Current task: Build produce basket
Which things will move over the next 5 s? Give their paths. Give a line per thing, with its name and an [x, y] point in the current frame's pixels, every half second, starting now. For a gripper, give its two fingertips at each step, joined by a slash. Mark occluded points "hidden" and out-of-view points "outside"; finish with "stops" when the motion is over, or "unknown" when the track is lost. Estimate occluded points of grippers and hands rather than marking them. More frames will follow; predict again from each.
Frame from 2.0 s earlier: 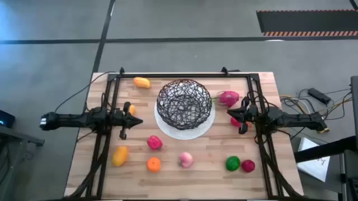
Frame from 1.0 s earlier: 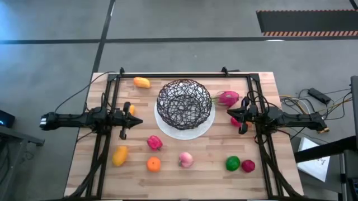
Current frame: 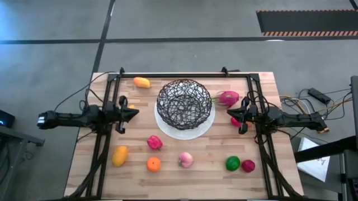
small pink-red fruit: [154, 143] hidden hidden hidden [154, 142] [156, 143] [158, 145] [172, 116] [180, 95] [176, 99] [173, 102]
robot's left gripper: [142, 112]/[142, 112] [162, 133]/[162, 133] [166, 152]/[164, 156] [163, 150]/[161, 154] [161, 148]/[158, 151] [160, 146]/[160, 147] [167, 151]/[167, 151] [197, 110]/[197, 111] [182, 92]/[182, 93] [181, 90]/[183, 94] [174, 89]/[177, 95]

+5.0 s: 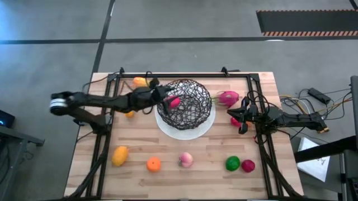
yellow-orange mango: [142, 83] [142, 83] [142, 83] [142, 83] hidden hidden [163, 88] [187, 98] [190, 99] stops
robot's left gripper: [174, 89]/[177, 95] [141, 89]/[146, 93] [137, 85]/[143, 91] [141, 78]/[143, 87] [141, 81]/[142, 89] [141, 81]/[144, 89] [169, 88]/[173, 95] [189, 93]/[193, 100] [190, 93]/[194, 100] [190, 91]/[195, 100] [195, 93]/[200, 105]

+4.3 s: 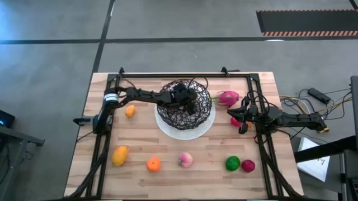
red mango: [241, 122] [241, 122] [241, 122] [241, 122] [241, 122] [241, 122] [243, 122] [237, 117] [223, 109] [195, 112] [188, 114]
robot's left gripper: [190, 92]/[194, 100] [192, 89]/[198, 99] [184, 111]/[189, 124] [170, 124]/[177, 136] stops
robot's right gripper: [226, 112]/[226, 112] [226, 112]/[226, 112] [226, 112]/[226, 112] [227, 115]/[227, 114] [234, 116]/[234, 116] [235, 123]/[237, 116] [235, 124]/[237, 116] [234, 123]/[236, 118] [217, 109]/[219, 103] [187, 114]/[188, 108] [189, 117]/[188, 109]

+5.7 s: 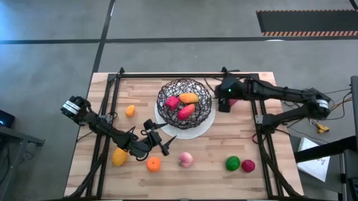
red mango: [186, 112] [186, 112] [186, 112] [188, 111] [189, 111] [188, 111] [187, 112] [187, 112] [185, 113] [180, 116] [180, 116]
dragon fruit: [227, 99] [227, 99] [227, 99] [228, 97] [231, 95] [213, 89] [207, 96] [201, 103] [194, 102] [190, 102] [190, 102]
robot's left gripper: [169, 123]/[176, 135] [169, 123]/[176, 135] [169, 123]/[176, 135] [169, 123]/[176, 135] [169, 123]/[176, 135] [169, 123]/[176, 135] [169, 123]/[176, 135] [169, 123]/[176, 135] [169, 123]/[176, 135] [169, 123]/[176, 135] [171, 148]/[173, 162]
robot's right gripper: [215, 96]/[217, 87] [216, 102]/[216, 95] [216, 100]/[216, 97] [219, 98]/[219, 96] [226, 84]/[226, 84] [213, 84]/[213, 84] [203, 95]/[203, 95] [197, 98]/[197, 98] [204, 97]/[206, 93] [211, 118]/[211, 116] [213, 144]/[213, 143]

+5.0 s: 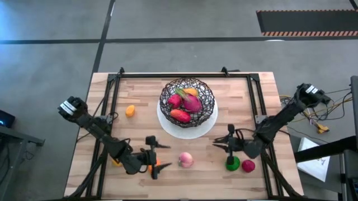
pale pink peach: [186, 160] [186, 160] [186, 160] [188, 157] [189, 157] [191, 157] [193, 156] [195, 159] [194, 163] [193, 157] [196, 125]
robot's left gripper: [171, 148]/[173, 162] [178, 162]/[179, 172] [179, 159]/[180, 166] [180, 157]/[181, 160] [180, 156]/[181, 158] [181, 152]/[182, 157] [186, 161]/[187, 166] [187, 160]/[188, 166] [187, 159]/[188, 165] [183, 155]/[184, 161] [170, 140]/[173, 146]
robot's right gripper: [213, 144]/[213, 143] [206, 149]/[206, 148] [206, 148]/[206, 147] [206, 148]/[206, 147] [206, 148]/[206, 147] [206, 148]/[206, 147] [202, 165]/[201, 164] [203, 159]/[202, 156] [198, 171]/[193, 158] [196, 163]/[194, 152] [192, 119]/[194, 108]

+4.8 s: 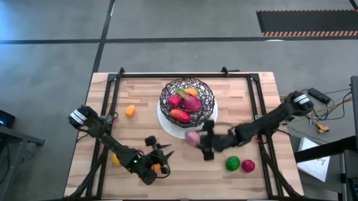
yellow-orange mango: [189, 93] [189, 93] [182, 94] stops
dragon fruit: [190, 102] [190, 102] [188, 104] [186, 106] [186, 107] [182, 106] stops
pale pink peach: [193, 139] [200, 103] [199, 97] [200, 101] hidden [196, 102] stops
robot's left gripper: [172, 144]/[174, 150] [171, 141]/[174, 146] [171, 141]/[174, 146] [171, 141]/[174, 146] [171, 141]/[174, 146] [171, 141]/[174, 146] [171, 141]/[174, 146] [171, 143]/[173, 148] [166, 158]/[167, 164] [133, 158]/[136, 162] [122, 153]/[128, 159]
robot's right gripper: [193, 143]/[194, 132] [198, 100]/[204, 92] [197, 102]/[203, 93] [197, 107]/[201, 96] [198, 108]/[200, 100] [191, 103]/[194, 97] [193, 104]/[197, 95] [196, 111]/[200, 101] [209, 142]/[211, 131] [210, 144]/[212, 134] [211, 144]/[212, 134]

